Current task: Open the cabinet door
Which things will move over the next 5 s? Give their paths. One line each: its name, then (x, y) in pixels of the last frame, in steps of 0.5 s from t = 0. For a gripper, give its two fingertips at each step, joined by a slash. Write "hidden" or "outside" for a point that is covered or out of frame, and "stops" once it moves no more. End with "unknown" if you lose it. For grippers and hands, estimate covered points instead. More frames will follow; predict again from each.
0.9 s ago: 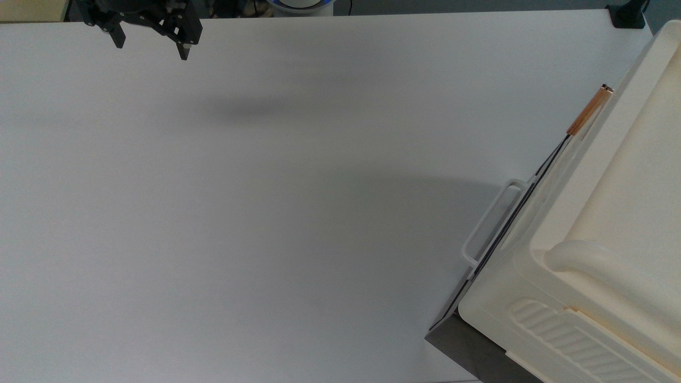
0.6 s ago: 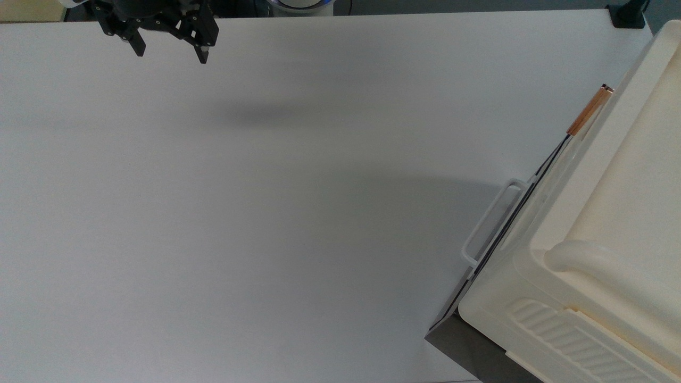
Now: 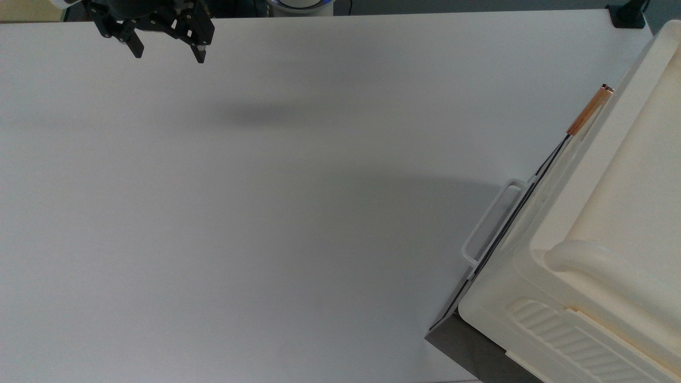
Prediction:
cream cabinet door with copper handle: (554, 178) (554, 178) (554, 178) (554, 178) (554, 178) (554, 178) (555, 178) (557, 178) (548, 173) (519, 162) (481, 161)
gripper: (144, 55)/(201, 61) (187, 66)/(246, 64) (354, 104)/(413, 84) (480, 116)/(520, 92) (529, 123)/(561, 99) (557, 111)/(578, 95) (584, 112)/(600, 100) (592, 114)/(600, 108) (575, 105)/(583, 99) (523, 82)/(532, 77) (363, 37)/(406, 24)

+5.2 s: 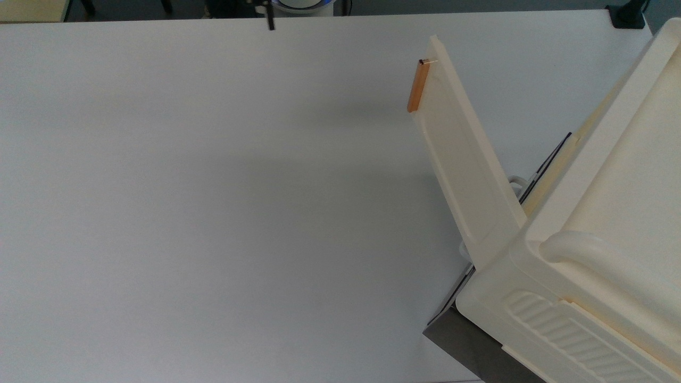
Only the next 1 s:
cream cabinet door with copper handle: (465, 163) (445, 170) (439, 173)
gripper: (278, 26)/(342, 14) (160, 16)/(225, 20) (159, 9)/(222, 15)

